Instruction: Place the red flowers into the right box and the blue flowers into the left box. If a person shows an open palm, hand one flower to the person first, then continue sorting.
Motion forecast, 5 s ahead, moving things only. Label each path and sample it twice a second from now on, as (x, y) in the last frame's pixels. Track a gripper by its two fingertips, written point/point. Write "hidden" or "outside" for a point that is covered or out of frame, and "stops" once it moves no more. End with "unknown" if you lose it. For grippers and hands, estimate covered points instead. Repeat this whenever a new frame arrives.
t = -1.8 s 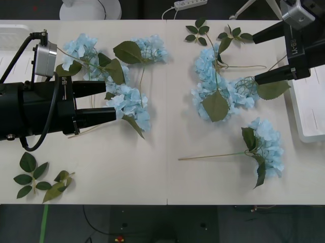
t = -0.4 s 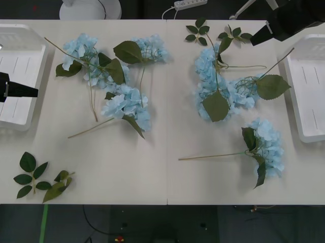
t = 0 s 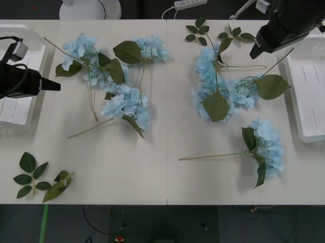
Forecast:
blue hydrangea flower: (79, 60) (79, 60) (79, 60) (81, 60) (86, 59) (94, 53) (75, 34) (57, 13) (86, 41) (100, 46) (105, 44)
blue hydrangea flower: (104, 71) (104, 71) (104, 71) (105, 71) (107, 71) (108, 71) (85, 66) (49, 53) (72, 66) (79, 69) (79, 68)
blue hydrangea flower: (256, 89) (256, 90) (254, 95) (251, 97) (248, 100) (263, 88) (278, 47) (250, 8) (203, 6) (172, 7) (155, 10)
robot's left gripper: (58, 88)/(38, 91) (83, 80)/(62, 82) (100, 88)/(78, 86) (105, 93)/(83, 88) (100, 90)/(91, 88) (92, 87)/(92, 87) (71, 61)/(70, 61) (40, 30)/(40, 30) (51, 29)/(42, 29) (55, 33)/(27, 30) (99, 43)/(75, 41)
robot's right gripper: (254, 54)/(282, 42) (256, 77)/(284, 64) (256, 91)/(284, 80) (255, 107)/(281, 96) (259, 107)/(266, 105) (261, 103)/(262, 103) (316, 57)/(317, 56) outside outside outside outside

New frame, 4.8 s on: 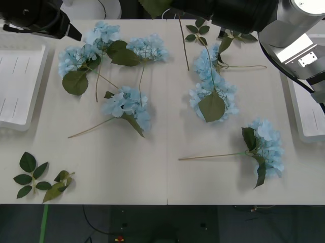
blue hydrangea flower: (159, 8) (150, 12) (140, 17) (136, 18) (136, 18) (135, 19) (135, 19) (135, 19) (135, 18) (133, 16) (127, 10)
robot's left gripper: (77, 36)/(51, 32) (104, 55)/(81, 57) (95, 54)/(77, 67) (102, 60)/(85, 77) (88, 57)/(69, 68) (83, 90)/(71, 92) (145, 86)/(125, 81) (183, 72)/(161, 71) (190, 55)/(168, 56) (185, 54)/(180, 55) (181, 54)/(180, 54)
robot's right gripper: outside outside outside outside stops

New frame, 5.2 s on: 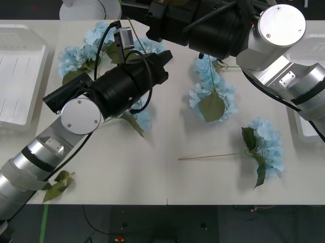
blue hydrangea flower: (79, 68) (79, 68) (79, 68) (79, 68) (79, 68) (79, 68) (79, 68) (79, 68) (79, 68) (78, 70) (74, 79)
blue hydrangea flower: (124, 8) (65, 9) hidden hidden hidden (16, 69) stops
blue hydrangea flower: (260, 149) (260, 149) (260, 149) (260, 149) (260, 149) (260, 149) (260, 149) (260, 149) (260, 149) (258, 146) (254, 132)
robot's left gripper: (170, 52)/(170, 53) (107, 48)/(106, 48) outside outside outside outside (29, 45)/(18, 67) (93, 59)/(79, 80) (100, 59)/(84, 78) (97, 67)/(81, 85) (96, 84)/(74, 95)
robot's right gripper: (123, 2)/outside (118, 5)/outside (156, 22)/(172, 32) (183, 47)/(204, 73) (208, 83)/(223, 116) (228, 112)/(240, 143) (227, 126)/(238, 155) (226, 134)/(234, 162) (221, 138)/(230, 164) (223, 144)/(231, 162) (228, 151)/(228, 152)

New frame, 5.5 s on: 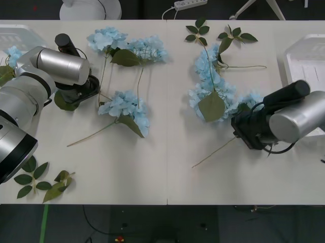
blue hydrangea flower: (70, 87) (66, 86) (37, 45) (8, 4) hidden hidden hidden hidden hidden hidden hidden
blue hydrangea flower: (123, 113) (118, 119) (111, 121) (103, 124) stops
blue hydrangea flower: (250, 118) (265, 55) (227, 36) (189, 18) (142, 18) (120, 18) (112, 18) (112, 18) (112, 18) (112, 17) (99, 10)
robot's left gripper: (98, 91)/(78, 101) (90, 93)/(89, 94) (81, 57)/(81, 57) outside outside outside (24, 72)/(4, 75) (111, 82)/(93, 81) (141, 59)/(120, 60) (152, 55)/(135, 56) (142, 53)/(142, 53)
robot's right gripper: (236, 133)/(237, 133) (255, 85)/(256, 85) (223, 40)/(224, 40) (175, 7)/(176, 7) (128, 3)/(129, 3) (107, 4)/(107, 4) (99, 3)/(100, 2) stops

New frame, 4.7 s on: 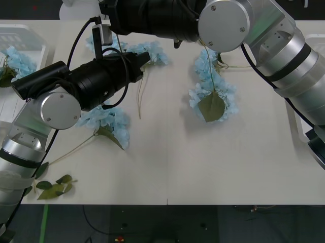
blue hydrangea flower: (112, 17) (90, 6) hidden hidden (4, 61) (3, 63) stops
robot's left gripper: (147, 54)/(138, 55) (138, 50)/(137, 50) (75, 55)/(75, 55) outside outside outside outside (35, 69)/(9, 73) (93, 59)/(69, 68) (116, 82)/(93, 82) (112, 87)/(87, 85)
robot's right gripper: (101, 4)/(102, 3) (98, 4)/(105, 1) (89, 9)/outside (147, 2)/outside (206, 19)/(229, 1) (246, 51)/(256, 22) (263, 70)/(263, 43) (255, 71)/(253, 46) (252, 68)/(249, 44) (245, 72)/(242, 49) (242, 79)/(239, 56)

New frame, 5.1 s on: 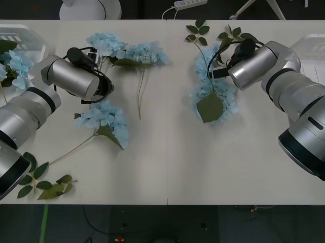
blue hydrangea flower: (105, 51) (105, 49) (105, 46) (82, 24) hidden hidden hidden hidden hidden hidden hidden
blue hydrangea flower: (213, 100) (210, 103) (207, 107) (208, 106) (208, 106) (208, 106) (208, 106) (208, 107) (207, 108) (207, 112) (208, 109)
robot's left gripper: (112, 88)/(88, 86) (108, 88)/(91, 89) (101, 84)/(101, 84) (47, 53)/(47, 53) outside outside outside outside (26, 121)/(5, 100) (76, 136)/(63, 116) (93, 152)/(81, 132)
robot's right gripper: (240, 80)/(237, 58) (224, 82)/(223, 67) (219, 83)/(219, 83) (224, 89)/(226, 75) (218, 77)/(226, 54) (215, 76)/(217, 60) (215, 77)/(216, 71) (212, 77)/(212, 76) (212, 88)/(212, 88) (217, 96)/(218, 87) (211, 79)/(218, 56)

